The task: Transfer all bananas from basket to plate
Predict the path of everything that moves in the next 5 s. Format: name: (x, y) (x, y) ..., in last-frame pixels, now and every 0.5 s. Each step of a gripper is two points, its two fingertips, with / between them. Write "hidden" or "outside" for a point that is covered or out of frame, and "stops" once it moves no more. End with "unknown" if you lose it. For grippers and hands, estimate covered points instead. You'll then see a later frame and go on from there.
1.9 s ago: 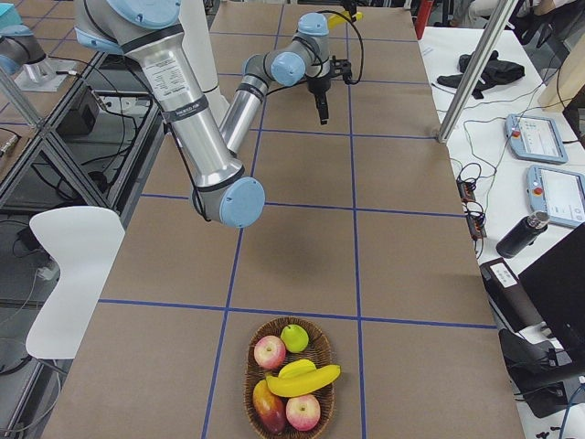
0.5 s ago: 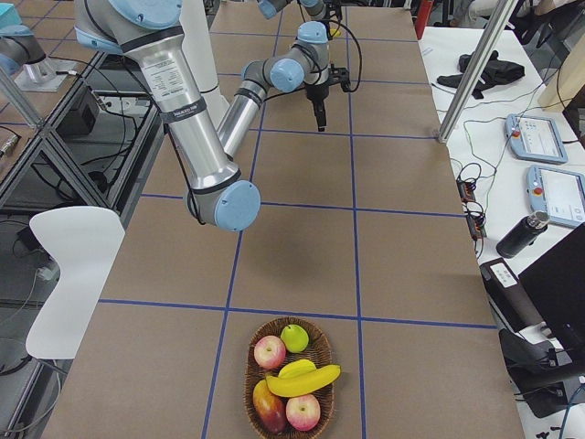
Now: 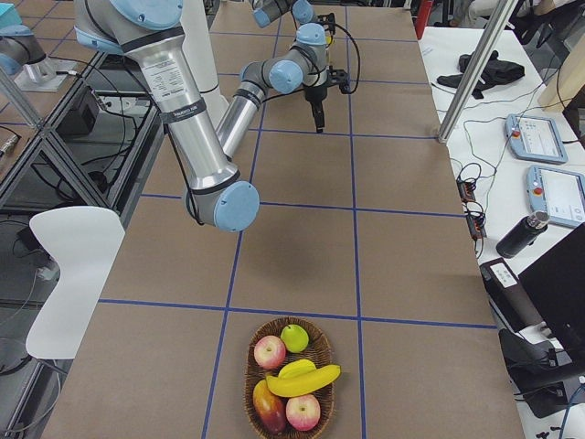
yellow banana: (319, 38) (318, 45) (316, 51) stops
robot's left gripper: (321, 38)/(322, 46) (320, 46)/(320, 54) (320, 47)/(320, 56) (320, 42)/(320, 60) (329, 37)/(328, 55) (335, 30)/(335, 46) stops
robot's right gripper: (315, 115)/(320, 132) (314, 116)/(319, 133) (314, 116)/(318, 133) (314, 116)/(318, 133) (314, 115)/(318, 133) (317, 128)/(322, 146) (321, 175)/(332, 195) (319, 249)/(329, 280) (309, 317)/(316, 354) (292, 350)/(298, 389) (282, 366)/(286, 405)

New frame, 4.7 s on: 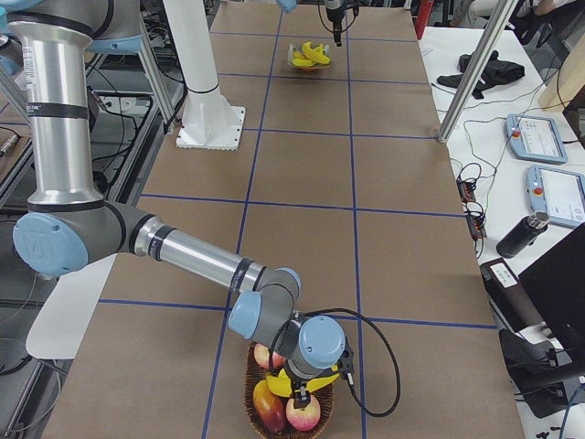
yellow banana: (303, 381) (303, 381) (303, 381) (303, 381) (305, 379) (309, 374) (314, 369) (337, 303) (360, 235) (383, 167) (359, 135)
robot's left gripper: (337, 31)/(337, 46) (339, 32)/(338, 47) (339, 33)/(339, 48) (340, 34)/(339, 49) (340, 34)/(340, 49) (340, 34)/(340, 49) (340, 34)/(340, 49) (340, 35)/(339, 49) (344, 40)/(344, 54) (352, 50)/(355, 60) (351, 59)/(356, 62)
robot's right gripper: (288, 357)/(293, 395) (281, 368)/(285, 406) (280, 366)/(286, 404) (281, 369)/(287, 405) (283, 372)/(289, 404) (288, 376)/(292, 394) (306, 356)/(311, 374) (341, 302)/(348, 318) (379, 228)/(389, 240) (370, 172)/(376, 182) (341, 134)/(345, 144)

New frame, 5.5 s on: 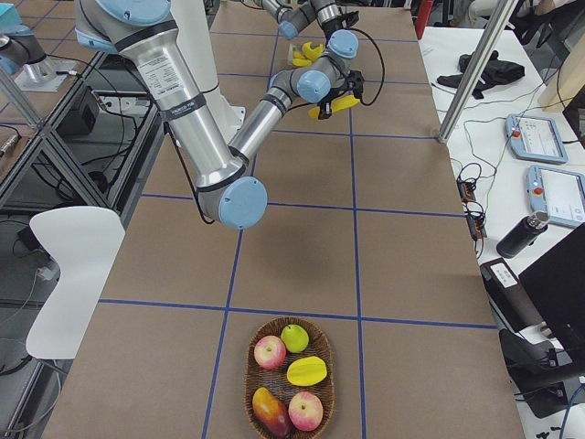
yellow banana: (334, 107) (326, 100) (318, 93) (315, 90) stops
robot's left gripper: (341, 69)/(348, 64) (332, 75)/(341, 68) (327, 78)/(337, 70) (325, 81)/(335, 73) (321, 86)/(331, 79) (316, 90)/(325, 83) (315, 90)/(324, 85) stops
robot's right gripper: (320, 108)/(321, 119) (309, 94)/(310, 105) (303, 91)/(304, 102) (300, 89)/(301, 99) (299, 87)/(300, 97) (298, 86)/(299, 97) (297, 87)/(298, 97) (297, 87)/(298, 97) (297, 88)/(298, 98) (297, 87)/(298, 98) (297, 82)/(299, 100)

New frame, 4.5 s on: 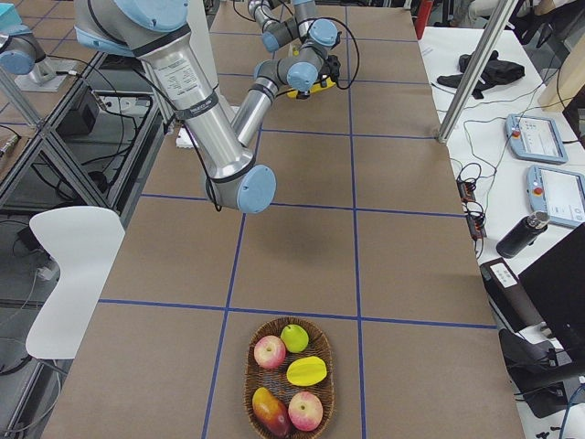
yellow banana: (312, 87) (312, 87) (312, 87) hidden hidden hidden (317, 44) (315, 44) (313, 45) stops
robot's left gripper: (318, 91)/(323, 88) (318, 91)/(323, 88) (320, 90)/(325, 88) (328, 79)/(333, 78) (326, 67)/(329, 68) (323, 52)/(324, 53) (318, 47)/(318, 49) (316, 48)/(315, 49) (313, 48)/(312, 50) stops
robot's right gripper: (297, 87)/(298, 98) (297, 82)/(299, 100) (310, 82)/(311, 104) (328, 101)/(327, 124) (330, 107)/(329, 129) (328, 112)/(327, 133) (328, 116)/(327, 137) (328, 118)/(327, 139) stops

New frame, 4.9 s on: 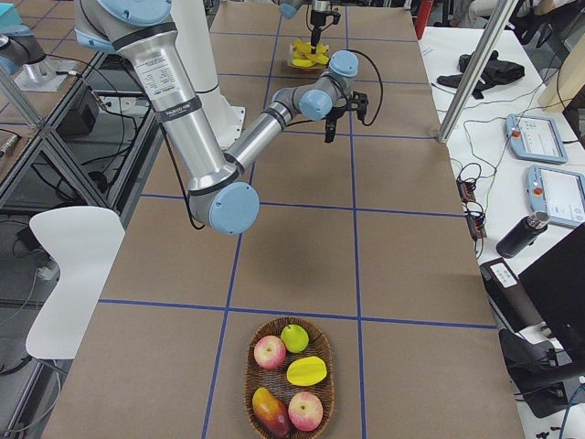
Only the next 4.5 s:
robot's left gripper: (312, 52)/(310, 54) (312, 51)/(310, 54) (313, 48)/(309, 53) (323, 40)/(321, 45) (341, 20)/(339, 26) (346, 3)/(343, 12) outside/(342, 2) outside/(339, 0) outside/(338, 2) outside/(338, 3)
robot's right gripper: (328, 121)/(327, 141) (328, 121)/(327, 141) (328, 121)/(327, 141) (331, 122)/(330, 142) (341, 129)/(341, 149) (345, 170)/(351, 190) (341, 238)/(344, 265) (330, 281)/(329, 313) (325, 279)/(322, 312) (326, 275)/(323, 308)

